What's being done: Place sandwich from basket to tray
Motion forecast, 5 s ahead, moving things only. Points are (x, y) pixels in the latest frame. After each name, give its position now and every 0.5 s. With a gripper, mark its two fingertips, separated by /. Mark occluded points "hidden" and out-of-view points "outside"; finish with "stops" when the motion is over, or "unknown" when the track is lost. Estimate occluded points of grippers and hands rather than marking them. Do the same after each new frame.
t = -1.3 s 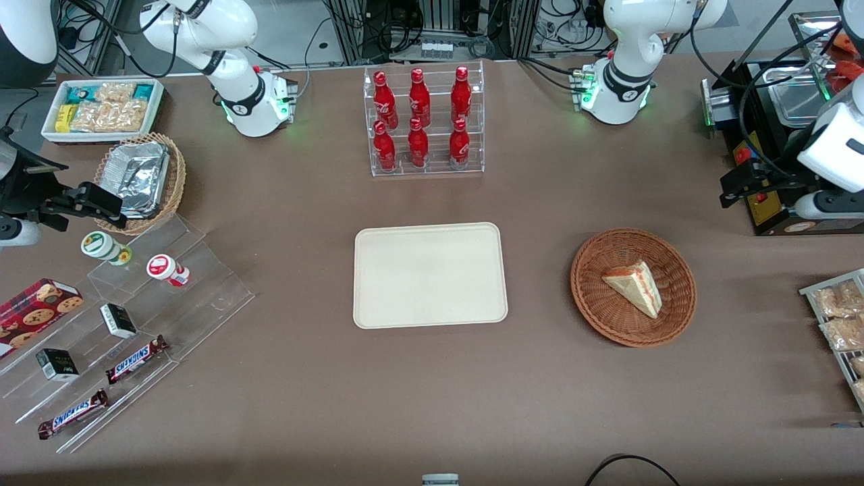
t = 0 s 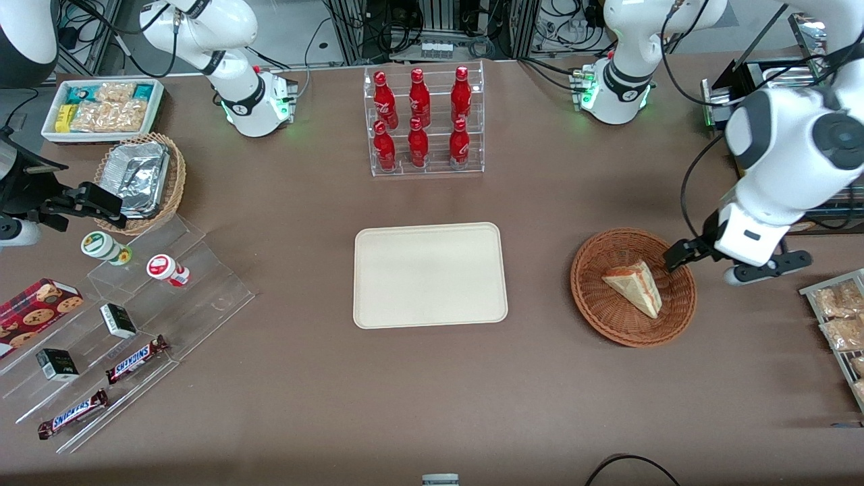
triangular sandwich: (636, 288) (636, 288) (637, 290) (641, 292) (645, 294) (623, 292) (567, 285) (501, 280) (454, 277) (438, 276) (433, 273)
gripper: (670, 269)/(711, 258) (641, 283)/(671, 264) (629, 282)/(658, 263) (624, 282)/(648, 266) (634, 285)/(643, 279) (631, 280)/(638, 277) (563, 262)/(570, 261) (491, 257)/(498, 256) (443, 259)/(449, 259) (433, 259)/(439, 259) (423, 256)/(435, 257)

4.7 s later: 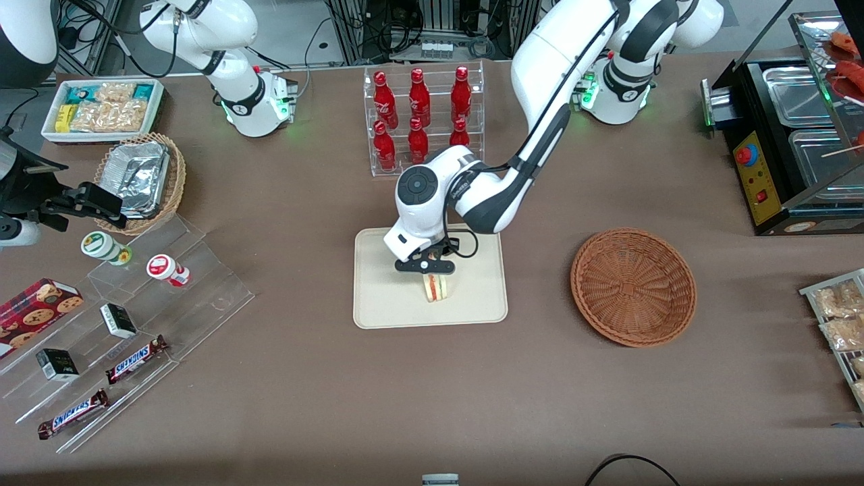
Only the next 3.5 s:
gripper: (430, 257)/(436, 257) (417, 257)/(440, 258) (429, 257)/(468, 255) (503, 256)/(550, 252) (601, 240)/(653, 238) (690, 225)/(746, 226) (720, 205)/(779, 207) (737, 204)/(797, 205)

